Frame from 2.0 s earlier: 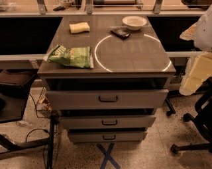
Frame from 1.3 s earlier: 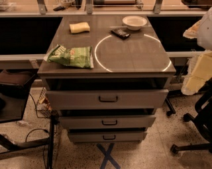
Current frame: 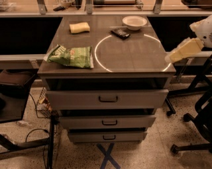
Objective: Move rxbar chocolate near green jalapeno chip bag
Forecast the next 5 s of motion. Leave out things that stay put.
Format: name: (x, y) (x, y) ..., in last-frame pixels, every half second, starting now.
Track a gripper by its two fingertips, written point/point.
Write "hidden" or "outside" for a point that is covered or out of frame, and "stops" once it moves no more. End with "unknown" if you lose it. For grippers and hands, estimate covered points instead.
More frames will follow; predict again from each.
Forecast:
robot gripper with yellow fingers: (167, 59)/(191, 26) (161, 49)/(190, 19) (158, 44)/(189, 16) (153, 39)/(185, 13) (145, 29)/(177, 8) (136, 28)/(165, 11) (133, 28)/(161, 13) (124, 35)/(147, 19) (117, 41)/(136, 25) (114, 43)/(132, 28) (114, 42)/(128, 30)

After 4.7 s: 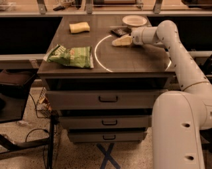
black rxbar chocolate bar: (120, 33) (118, 33) (116, 34) (115, 34) (115, 34) (115, 34) (115, 34) (115, 34) (115, 34) (114, 34) (117, 31)
robot gripper with yellow fingers: (113, 43)/(131, 29) (114, 41)/(126, 30) (114, 39)/(122, 32) (115, 37)/(119, 33) (114, 37)/(118, 33) (114, 37)/(118, 33) (114, 37)/(118, 33) (114, 37)/(118, 33) (114, 37)/(118, 33) (114, 36)/(118, 32) (117, 34)/(121, 29)

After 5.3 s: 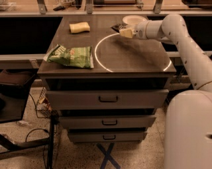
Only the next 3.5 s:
black rxbar chocolate bar: (121, 29) (123, 28) (124, 32) (121, 41) (115, 46) (110, 48) (109, 49) (112, 59)
robot gripper with yellow fingers: (120, 32)/(125, 27) (123, 31)/(127, 27) (124, 35)/(129, 30) (121, 44)/(125, 38) (115, 49)/(120, 43) (110, 52)/(116, 45) (110, 52)/(115, 45) (108, 54)/(117, 44)

